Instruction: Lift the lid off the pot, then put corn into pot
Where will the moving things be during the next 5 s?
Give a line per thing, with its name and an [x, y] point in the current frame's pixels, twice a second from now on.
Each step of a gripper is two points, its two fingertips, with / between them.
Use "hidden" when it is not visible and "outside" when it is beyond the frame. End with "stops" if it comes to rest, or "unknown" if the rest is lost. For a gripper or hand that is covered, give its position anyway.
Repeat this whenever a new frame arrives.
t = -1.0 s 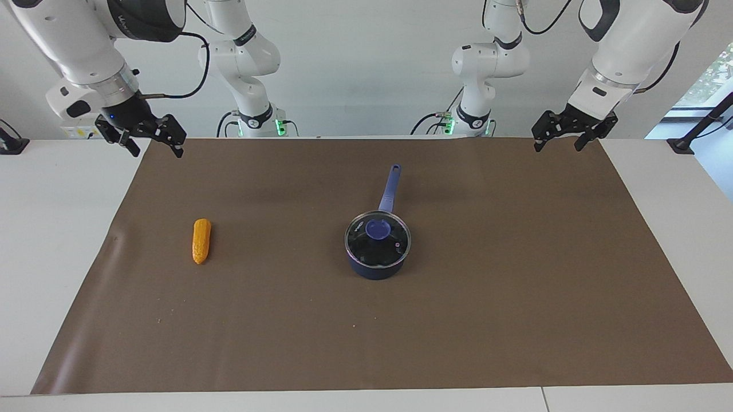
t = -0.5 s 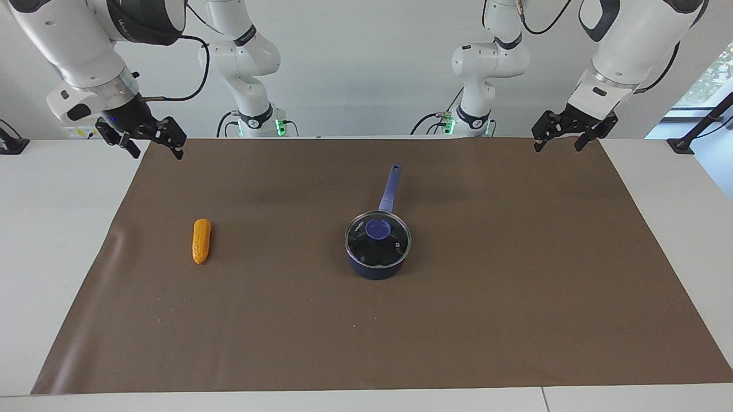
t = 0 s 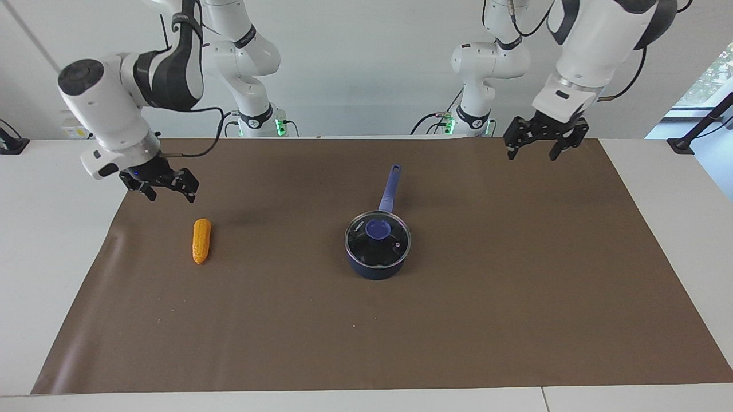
yellow corn cob: [202, 240] [202, 240] [202, 240] [201, 239] [202, 236] [204, 235] [205, 235] [205, 235] [211, 235] [310, 225] [374, 237]
glass lid with blue knob: [378, 238] [378, 238] [378, 238] [378, 238] [378, 238] [378, 238] [378, 238] [380, 235] [413, 217] [513, 218] [554, 223]
robot's left gripper: [513, 157]/[552, 157] [393, 207]/[430, 209] [362, 217]/[397, 222] [360, 223]/[394, 228] [360, 226]/[395, 231] [360, 229]/[394, 233] [365, 232]/[390, 235] [365, 230]/[389, 234] [394, 206]/[420, 208] [507, 211]/[533, 212] [555, 219]/[579, 220]
robot's right gripper: [155, 198]/[191, 200] [183, 233]/[215, 235] [192, 238]/[215, 237] [196, 233]/[209, 232] [197, 224]/[212, 223] [200, 224]/[214, 223] [200, 225]/[214, 223] [200, 225]/[214, 223] [203, 225]/[217, 223] [302, 217]/[317, 216] [372, 233]/[386, 232]

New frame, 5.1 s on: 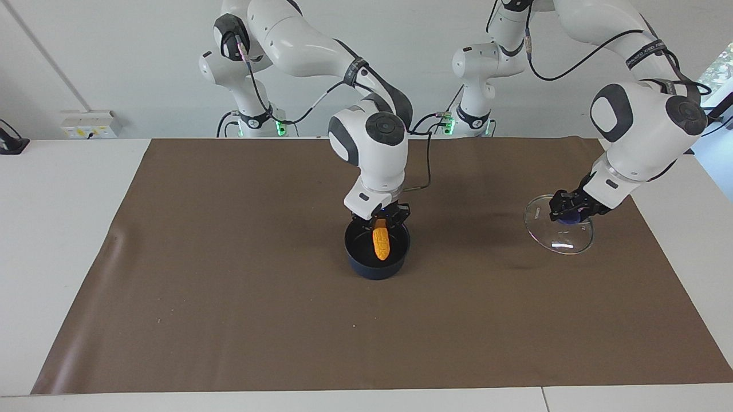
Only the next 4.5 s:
glass lid with blue knob: [559, 223] [561, 232] [557, 235] [553, 238] stops
robot's left gripper: [555, 219]/[579, 220] [557, 230]/[579, 230] [550, 233]/[571, 233] [549, 233]/[572, 233] [568, 222]/[604, 223] [561, 190]/[601, 191] [552, 167]/[592, 167] [548, 164]/[587, 165] stops
robot's right gripper: [373, 235]/[387, 234] [369, 237]/[384, 236] [334, 225]/[370, 226] [196, 177]/[239, 179] [169, 161]/[211, 162] [166, 155]/[207, 156] [162, 158]/[203, 159] [155, 162]/[196, 164] [144, 164]/[185, 167] [137, 164]/[178, 168]

